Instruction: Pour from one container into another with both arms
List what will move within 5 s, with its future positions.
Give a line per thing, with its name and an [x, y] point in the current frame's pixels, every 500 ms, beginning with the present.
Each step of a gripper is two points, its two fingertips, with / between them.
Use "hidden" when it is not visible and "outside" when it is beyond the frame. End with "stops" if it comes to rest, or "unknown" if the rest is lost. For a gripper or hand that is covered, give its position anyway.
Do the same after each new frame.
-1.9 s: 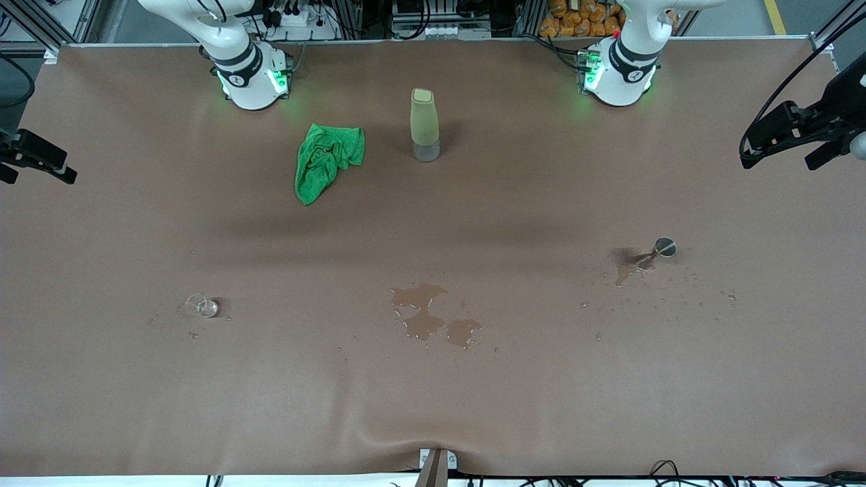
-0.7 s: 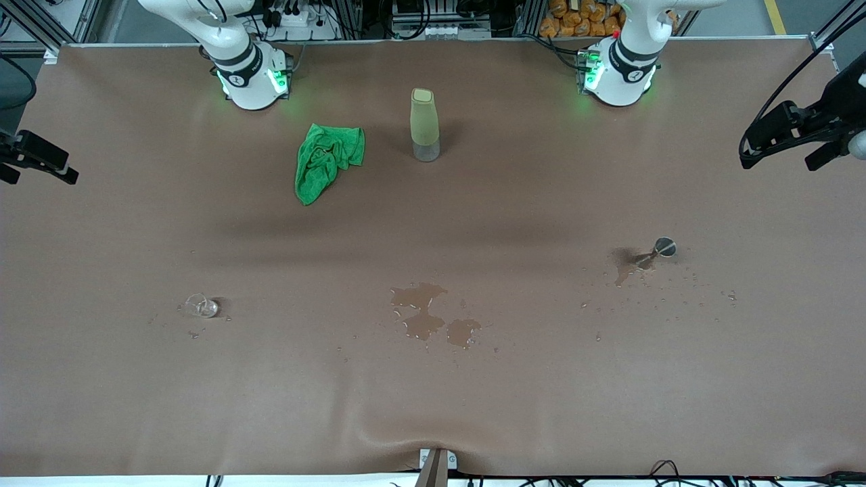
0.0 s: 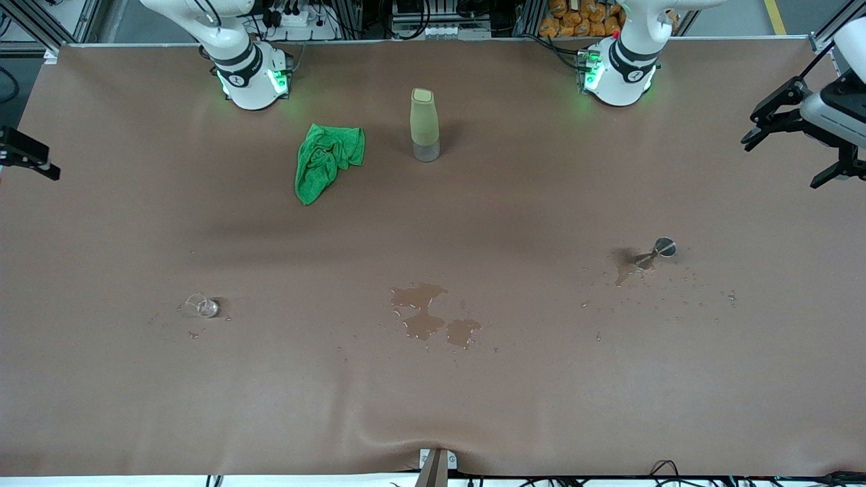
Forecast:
robot's left gripper: [749, 149]/[809, 182] [781, 143]/[833, 188] [833, 141]/outside [855, 141]/outside [849, 157]/outside [796, 190]/[819, 231] [752, 209]/[768, 247] [707, 225]/[723, 259] [685, 229]/[701, 262] [667, 226]/[681, 259] [654, 230]/[668, 263]
robot's right gripper: [1, 185]/[58, 176] [1, 217]/[45, 190] [31, 245]/[61, 205] [78, 271]/[95, 230] [125, 283]/[137, 243] [146, 295]/[159, 258] [150, 304]/[162, 267] [156, 307]/[166, 271] [161, 307]/[171, 272] [164, 318]/[178, 283] [164, 324]/[180, 289]

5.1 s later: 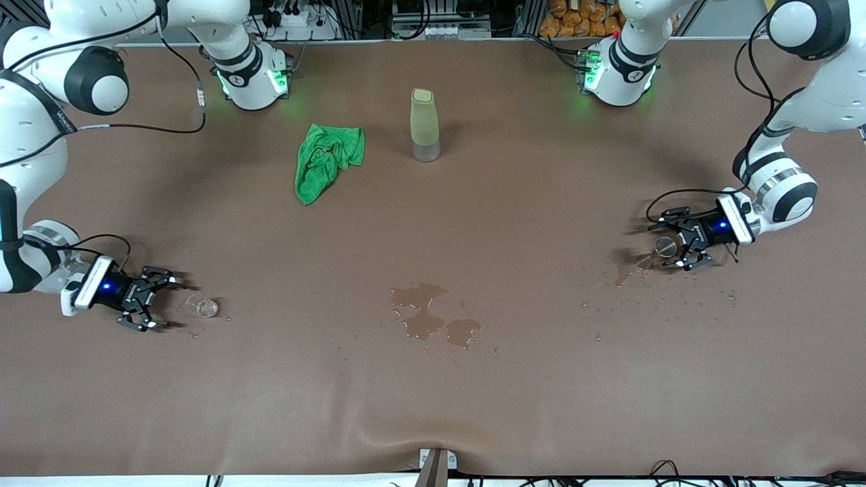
metal jigger: [658, 253] [658, 253] [658, 253] [658, 253] [658, 254] [658, 260] [648, 262] [624, 262] [573, 269] [541, 276] [529, 275]
robot's left gripper: [651, 231]/[665, 264] [646, 237]/[661, 270] [647, 241]/[663, 272] [644, 247]/[653, 267] [646, 256]/[650, 263] [646, 262]/[650, 270] [639, 268]/[642, 276] [611, 260]/[613, 269] [559, 271]/[561, 281] [527, 278]/[530, 288] [516, 276]/[519, 285]
robot's right gripper: [167, 324]/[183, 289] [179, 323]/[193, 289] [189, 321]/[202, 287] [195, 320]/[207, 286] [201, 319]/[212, 285] [204, 317]/[215, 283] [206, 317]/[217, 283] [209, 319]/[220, 286] [214, 315]/[221, 295] [218, 307]/[220, 302] [229, 296]/[230, 291]

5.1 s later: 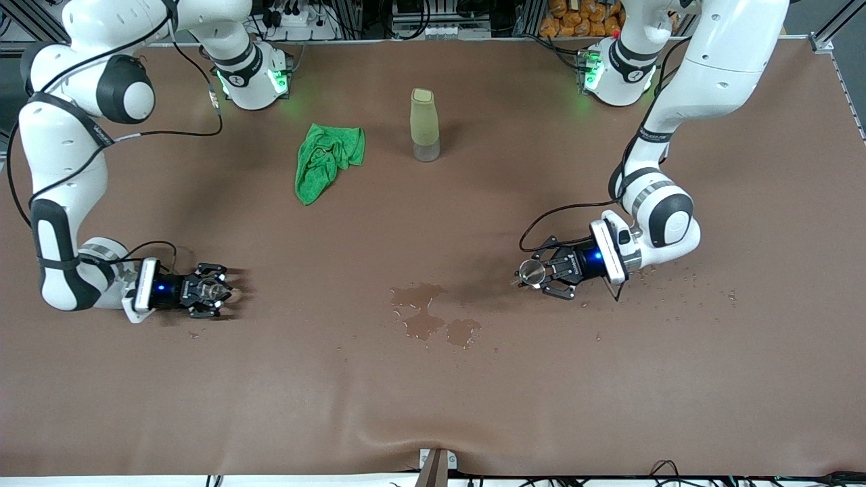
small clear glass cup: [212, 291] [240, 286] [251, 279] [264, 264] [279, 251] [290, 242] [315, 236] [342, 232] [363, 231] [374, 233] [385, 235]
metal jigger: [528, 275] [524, 275] [511, 273] [486, 269] [465, 272] [447, 282] [434, 287] [428, 290] stops
robot's left gripper: [516, 276]/[519, 285] [512, 278]/[516, 288] [499, 275]/[502, 284] [475, 270]/[477, 280] [458, 275]/[460, 284] [437, 284]/[439, 293] [428, 290]/[430, 299] [417, 293]/[419, 302] stops
robot's right gripper: [235, 294]/[235, 289] [267, 286]/[266, 281] [271, 278]/[271, 273] [287, 261]/[286, 256] [306, 251]/[305, 244] [324, 242]/[324, 235] [339, 238]/[338, 231] [370, 235]/[370, 228] [401, 235]/[402, 228] [412, 236]/[413, 229] [421, 241]/[423, 234]

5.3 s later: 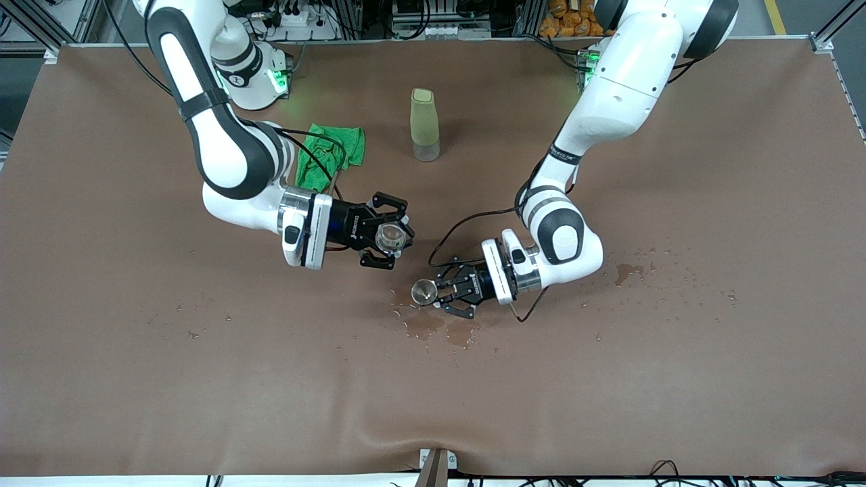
small clear glass cup: [391, 237] [398, 247] [409, 256] [409, 257] [413, 256] [413, 257] [413, 258] [413, 261] stops
robot's right gripper: [423, 244]/[425, 237] [432, 255]/[433, 249] [440, 264]/[443, 257] [440, 265]/[443, 258] [445, 261]/[447, 255] [445, 262]/[447, 256] [444, 263]/[446, 257] [445, 263]/[447, 258] [446, 270]/[449, 265] stops

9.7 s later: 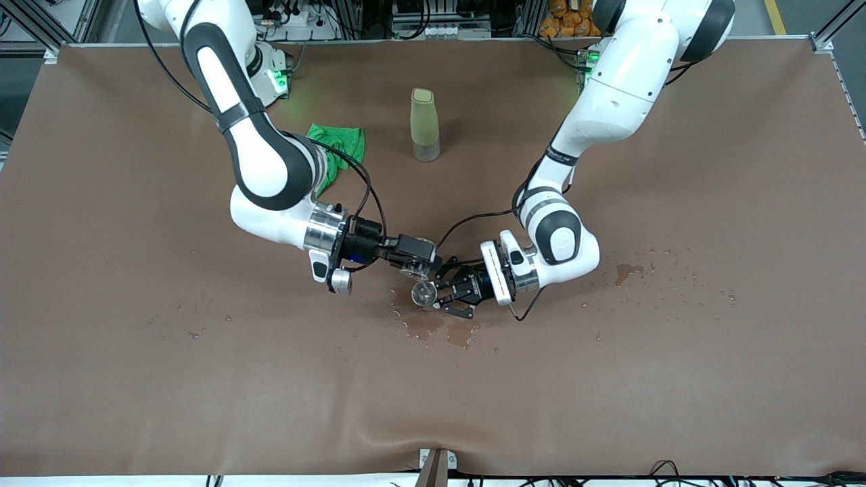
small clear glass cup: [418, 261] [420, 260] [421, 258] [418, 260] [366, 289] [253, 323] [218, 321] [182, 318] [177, 316] [204, 310] [202, 308]
metal jigger: [425, 294] [425, 294] [425, 294] [425, 295] [431, 299] [461, 303] [510, 291] [559, 280] [608, 268] [639, 257] [641, 253]
robot's left gripper: [418, 296]/[420, 305] [418, 297]/[421, 306] [418, 297]/[421, 306] [418, 297]/[421, 306] [423, 301]/[426, 310] [454, 305]/[456, 314] [503, 294]/[504, 302] [553, 281]/[554, 290] [603, 267]/[603, 275] [630, 256]/[630, 264] [630, 250]/[630, 258]
robot's right gripper: [450, 268]/[451, 266] [450, 267]/[452, 267] [452, 266]/[453, 267] [452, 267]/[453, 267] [395, 298]/[398, 296] [274, 336]/[277, 333] [183, 334]/[186, 330] [164, 324]/[168, 320] [204, 329]/[207, 324] [222, 323]/[225, 318] [219, 322]/[222, 317]

